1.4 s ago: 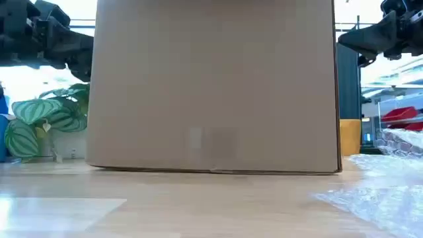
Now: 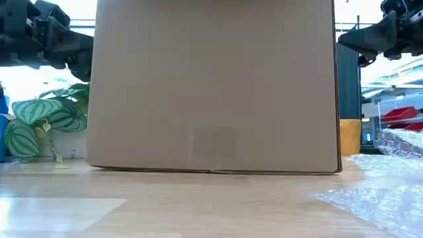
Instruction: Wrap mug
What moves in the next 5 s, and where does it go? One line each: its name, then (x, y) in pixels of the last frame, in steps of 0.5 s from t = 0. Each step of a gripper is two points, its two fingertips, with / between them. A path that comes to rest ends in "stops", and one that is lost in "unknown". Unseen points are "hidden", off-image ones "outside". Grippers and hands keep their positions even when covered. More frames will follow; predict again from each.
right gripper: (338, 40)/(340, 39) (338, 40)/(340, 39) (338, 40)/(340, 39) (338, 40)/(340, 39) (338, 40)/(340, 39) (338, 40)/(340, 39) (338, 40)/(340, 39) (338, 39)/(339, 37) (336, 32)/(338, 31) outside outside

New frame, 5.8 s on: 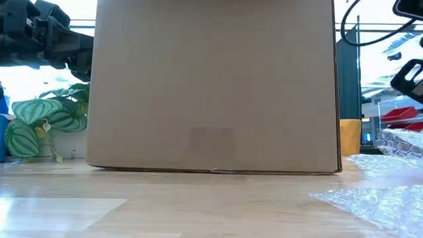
cardboard box: (213, 83) (213, 83) (199, 80) (197, 80) (194, 80) (190, 80) (190, 80) (190, 80) (190, 80) stops
right gripper: outside (307, 62)/(310, 64) (266, 77)/(268, 80) (255, 91)/(258, 94) (246, 99)/(248, 102) (234, 86)/(236, 89) (190, 87)/(193, 91) (142, 87)/(145, 92) (140, 98)/(143, 102) (158, 107)/(161, 110) (175, 112)/(178, 113)

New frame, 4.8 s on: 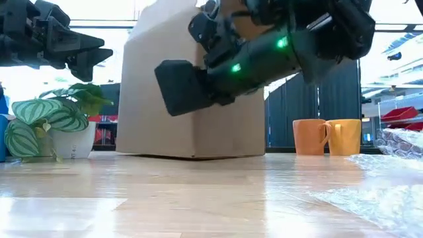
bubble wrap sheet: (387, 185) (387, 185) (387, 185) (387, 185) (387, 185) (387, 185) (387, 185) (387, 185) (387, 185) (371, 177) (371, 177)
right gripper: (169, 113)/(172, 114) (183, 110)/(186, 112) (194, 111)/(197, 114) (219, 136)/(222, 138) (243, 146)/(246, 147) (231, 140)/(234, 140) (253, 158)/(256, 159) (316, 108)/(320, 109) (408, 52)/(414, 52) (395, 141)/(401, 141) (363, 110)/(368, 110)

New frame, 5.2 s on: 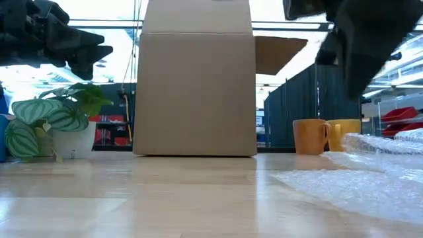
bubble wrap sheet: (370, 177) (374, 181) (374, 180) (374, 180) (365, 180) (349, 180) (308, 145) (297, 160) (294, 167) (273, 166) (215, 122)
right gripper: (350, 98)/(355, 97) (422, 136)/(422, 136) (378, 132)/(384, 132) (360, 147)/(355, 144) (339, 152)/(331, 149) (304, 142)/(306, 141) (272, 17)/(275, 16) (313, 15)/(316, 14) (361, 41)/(365, 41) (406, 86)/(410, 86) outside

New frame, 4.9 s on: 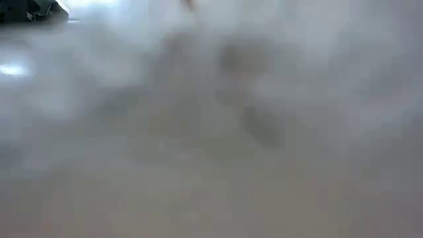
left gripper: (113, 46)/(104, 36) (113, 46)/(104, 36) outside outside outside outside outside outside outside (106, 29)/(99, 15) outside

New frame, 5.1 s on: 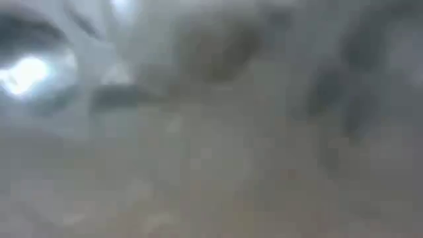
bubble wrap sheet: (211, 119) (213, 123) (218, 149) (228, 170) (230, 160) (211, 137) (210, 182) (220, 185) (216, 185) (213, 147) (211, 119)
left gripper: outside outside (177, 18)/(160, 1) (197, 81)/(182, 74) (200, 144)/(192, 147) outside (170, 116)/(169, 106) (173, 89)/(170, 72) (171, 130)/(166, 113) outside outside
right gripper: outside outside (324, 133)/(314, 132) (329, 103)/(321, 101) (331, 76)/(325, 74) (338, 88)/(330, 86) (361, 153)/(354, 151) outside (373, 158)/(359, 154) outside outside

